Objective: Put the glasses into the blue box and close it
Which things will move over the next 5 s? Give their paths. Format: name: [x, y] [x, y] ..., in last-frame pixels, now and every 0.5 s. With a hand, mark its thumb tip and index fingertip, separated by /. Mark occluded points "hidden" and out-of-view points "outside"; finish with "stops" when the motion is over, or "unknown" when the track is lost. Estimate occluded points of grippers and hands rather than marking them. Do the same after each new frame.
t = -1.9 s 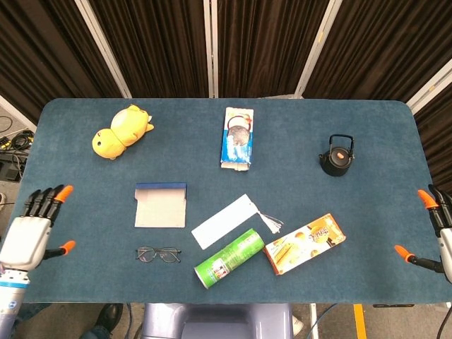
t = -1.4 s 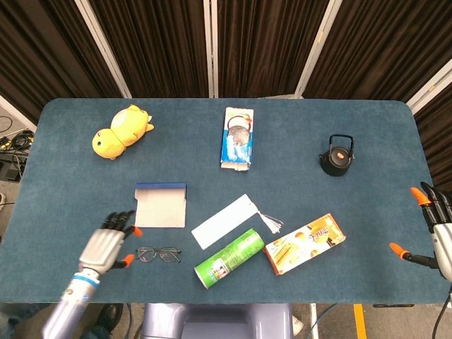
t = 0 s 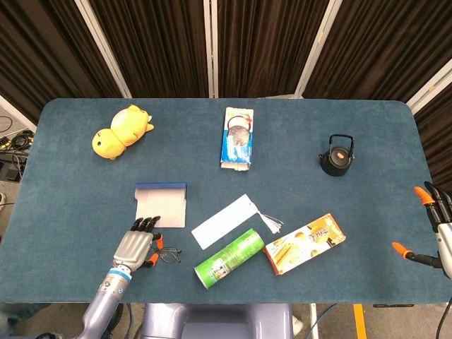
thin-framed glasses: [158, 255] [158, 255] [157, 255] [154, 238] [155, 214] [159, 202] [163, 199] [164, 200] [164, 199] [165, 196] [165, 193]
left robot hand: [157, 254]/[160, 249] [157, 253]/[159, 250] [157, 251]/[158, 250] [154, 236]/[155, 234] [154, 214]/[155, 212] [159, 202]/[160, 200] [163, 203]/[164, 184] [165, 207]/[168, 164] [168, 205]/[171, 160] [169, 200]/[171, 155] [169, 198]/[171, 153]

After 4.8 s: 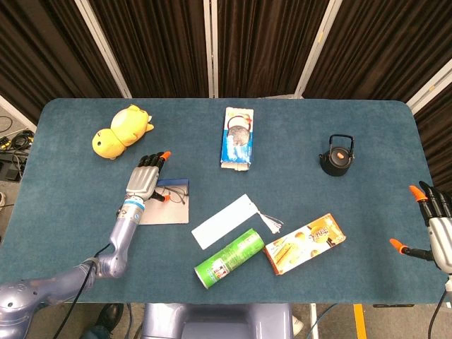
blue glasses box: [164, 201] [164, 201] [164, 201] [164, 201] [164, 201] [164, 201] [164, 201] [164, 201] [164, 201] [164, 201] [164, 191]
left robot hand: [169, 196]/[169, 152] [169, 200]/[172, 155] [179, 200]/[183, 155] [176, 195]/[179, 150] [169, 212]/[176, 166] [157, 225]/[165, 196] [160, 226]/[167, 201] [165, 225]/[170, 200] [165, 225]/[171, 202] [165, 225]/[170, 203] [162, 209]/[168, 198]

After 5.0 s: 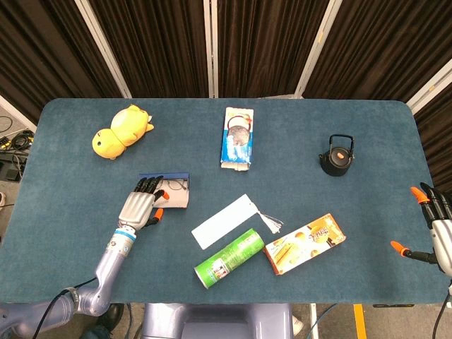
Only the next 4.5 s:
thin-framed glasses: [165, 184] [165, 186] [165, 201] [146, 219] hidden hidden hidden hidden hidden hidden
blue glasses box: [164, 191] [164, 191] [165, 201] [145, 216] [148, 218] [148, 216] stops
left robot hand: [162, 209]/[168, 198] [163, 209]/[167, 204] [155, 211]/[157, 210] [132, 221]/[136, 220] [143, 215]/[147, 211] [146, 216]/[151, 178] [139, 222]/[151, 178] [142, 223]/[156, 194] [143, 223]/[154, 198] [136, 214]/[147, 167]

